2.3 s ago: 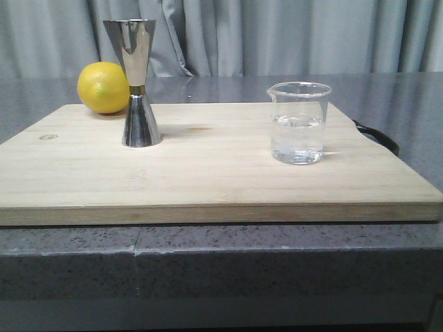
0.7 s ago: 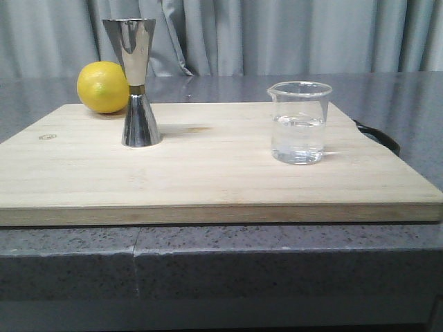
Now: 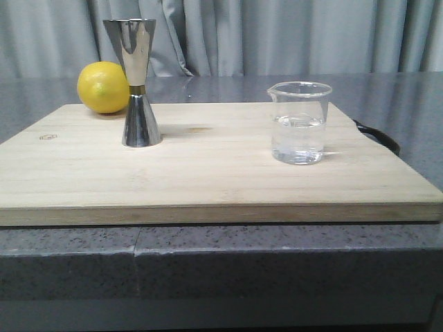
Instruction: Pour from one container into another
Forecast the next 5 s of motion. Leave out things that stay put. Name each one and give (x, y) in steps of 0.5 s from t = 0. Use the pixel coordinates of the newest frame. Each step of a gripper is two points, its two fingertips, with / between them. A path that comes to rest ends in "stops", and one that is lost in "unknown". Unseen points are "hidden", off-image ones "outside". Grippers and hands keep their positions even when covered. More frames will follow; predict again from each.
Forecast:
robot's left gripper: outside outside outside outside outside outside/(2, 88) (69, 102)/(85, 95) (114, 81)/(117, 77) (148, 74)/(154, 70) (150, 73)/(153, 71) (151, 63)/(153, 60)

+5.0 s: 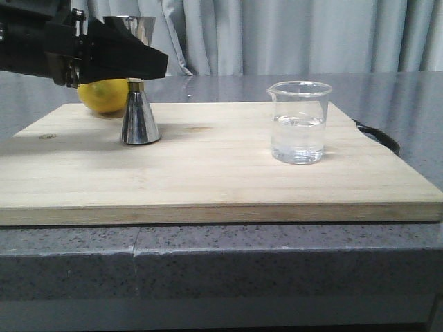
steel double-cone jigger: (135, 79) (134, 69) (134, 60) stops
small clear glass beaker: (298, 122) (298, 122) (298, 122) (298, 122) (298, 122) (298, 122) (298, 122) (298, 122) (302, 121) (304, 82) (277, 24)
robot's left gripper: (151, 63)/(153, 60) (149, 48)/(153, 44) (149, 43)/(153, 38) stops
robot's right gripper: outside outside outside outside outside (405, 15)/outside (330, 90)/(384, 75) (279, 111)/(328, 93) (275, 117)/(307, 105) (285, 92)/(316, 85) outside

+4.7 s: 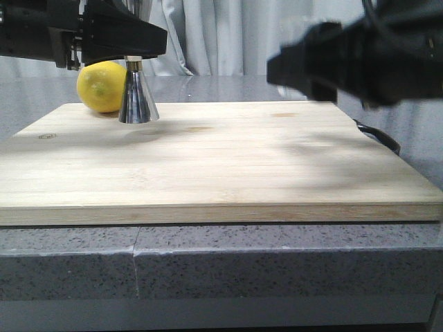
small clear glass beaker: (305, 57) (259, 1) (199, 1) hidden hidden hidden hidden hidden hidden hidden hidden
robot's right gripper: (279, 57)/(310, 52) outside outside outside outside (175, 1)/outside outside outside outside outside outside

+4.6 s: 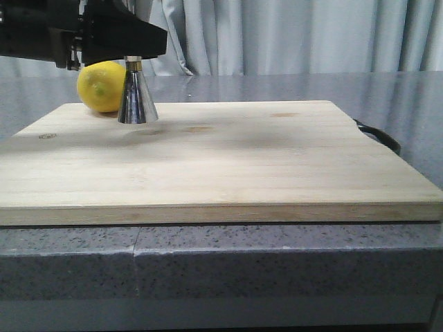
steel double-cone jigger: (134, 58) (134, 58) (134, 58) (134, 58) (134, 58) (134, 58) (134, 58) (134, 58) (134, 58) (135, 68) (136, 75)
small clear glass beaker: hidden hidden hidden hidden (337, 75) (334, 83) (329, 93) (325, 102) stops
robot's left gripper: (149, 43)/(153, 38) (149, 43)/(153, 38) (149, 43)/(153, 38) (149, 43)/(153, 38) (149, 43)/(153, 38) (149, 43)/(153, 38) (149, 43)/(153, 38) (149, 43)/(153, 38) (149, 43)/(153, 38) (151, 54)/(155, 51) (151, 58)/(155, 56)
robot's right gripper: outside outside outside (311, 4)/outside (319, 59)/(352, 55) (302, 96)/(333, 89) (292, 101)/(341, 91) (330, 104)/(383, 92) (375, 65)/(433, 55) stops

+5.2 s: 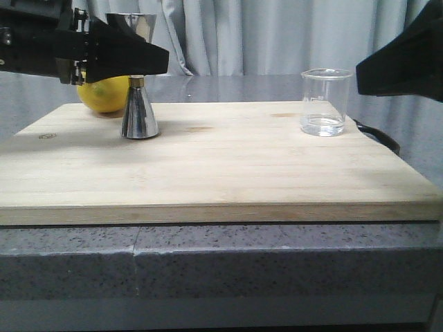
robot's left gripper: (151, 58)/(155, 56) (154, 64)/(158, 63) (148, 83)/(155, 83) (47, 62)/(62, 64) outside outside outside outside outside outside outside
robot's right gripper: (375, 62)/(432, 51) (375, 57)/(433, 46) (373, 54)/(430, 45) outside outside outside outside outside stops

